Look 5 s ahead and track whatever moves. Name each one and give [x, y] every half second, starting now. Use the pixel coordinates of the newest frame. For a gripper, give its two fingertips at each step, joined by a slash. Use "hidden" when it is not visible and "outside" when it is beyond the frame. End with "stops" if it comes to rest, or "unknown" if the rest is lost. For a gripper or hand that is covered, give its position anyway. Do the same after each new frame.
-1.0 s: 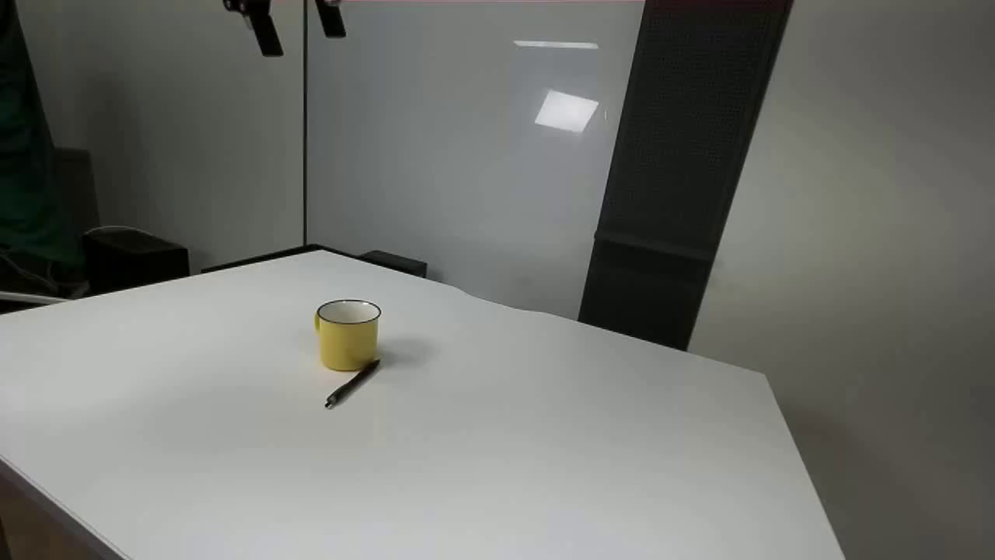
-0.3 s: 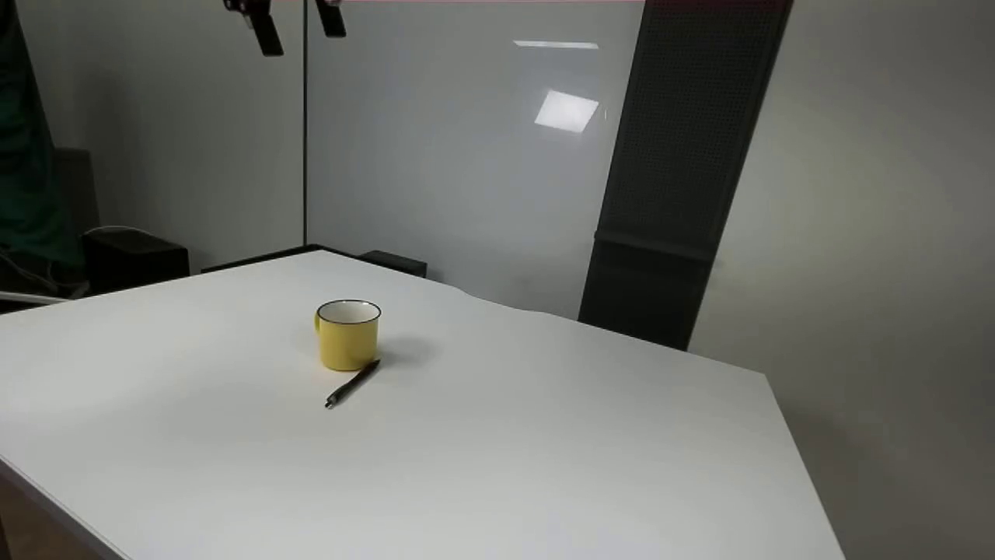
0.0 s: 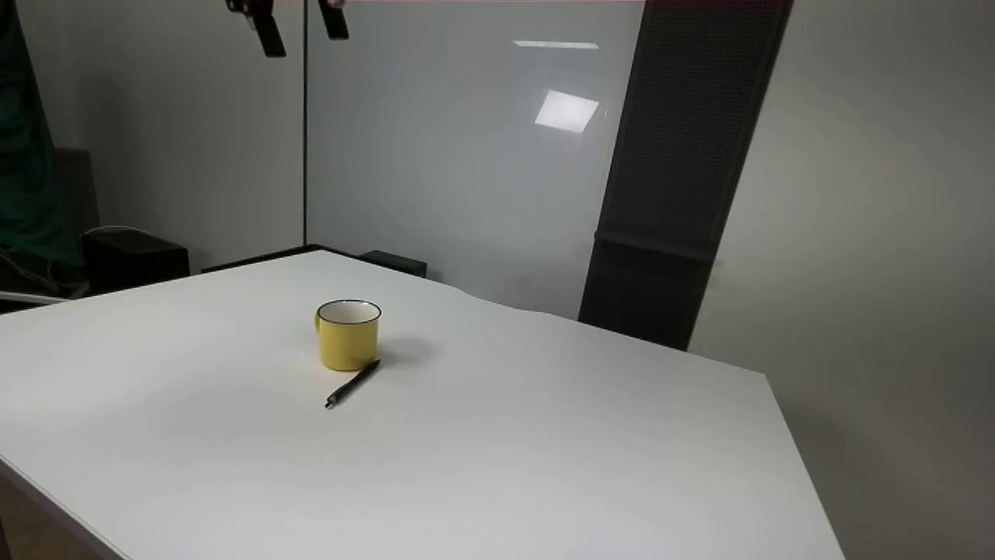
gripper: [340, 38]/[281, 54] [412, 105]/[346, 111] [424, 215]/[359, 213] [403, 259]/[342, 254] [393, 276]/[330, 272] [391, 329]/[324, 327] [398, 355]/[338, 350] [400, 361]/[343, 354] [396, 373]/[346, 363] [375, 381]/[344, 374] [362, 378]/[355, 376]

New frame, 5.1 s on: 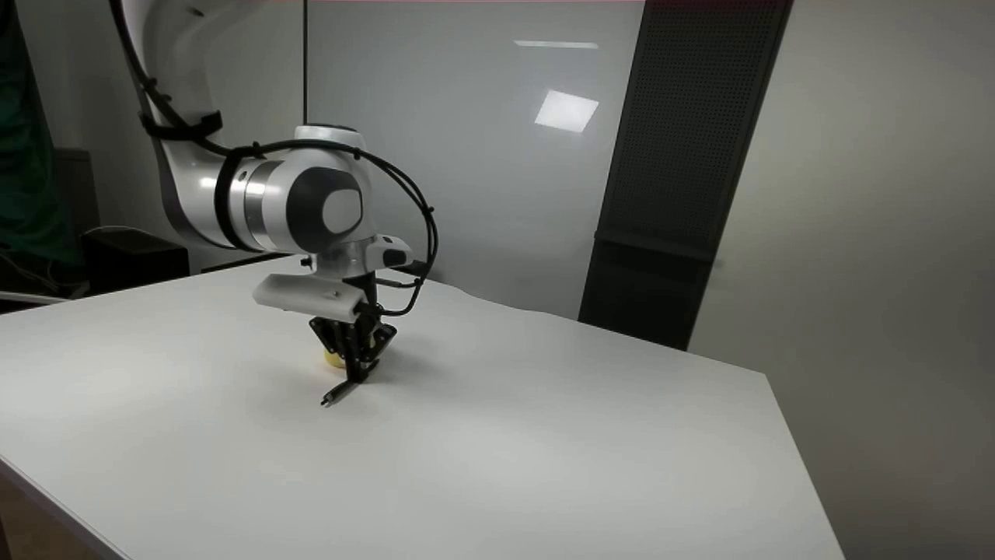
black pen: [350, 383] [341, 332] [332, 281] [331, 254] [337, 272] [328, 280] [326, 278] [324, 277] [317, 272] [333, 274] [340, 290]
gripper: [361, 378]/[354, 376] [354, 357]/[347, 355] [334, 282]/[327, 281] [353, 257]/[346, 255] [345, 282]/[338, 280] [336, 291]/[331, 288] [337, 286]/[332, 283] [333, 288]/[327, 285] [324, 281]/[320, 278] [341, 283]/[337, 280] [339, 292]/[337, 289]

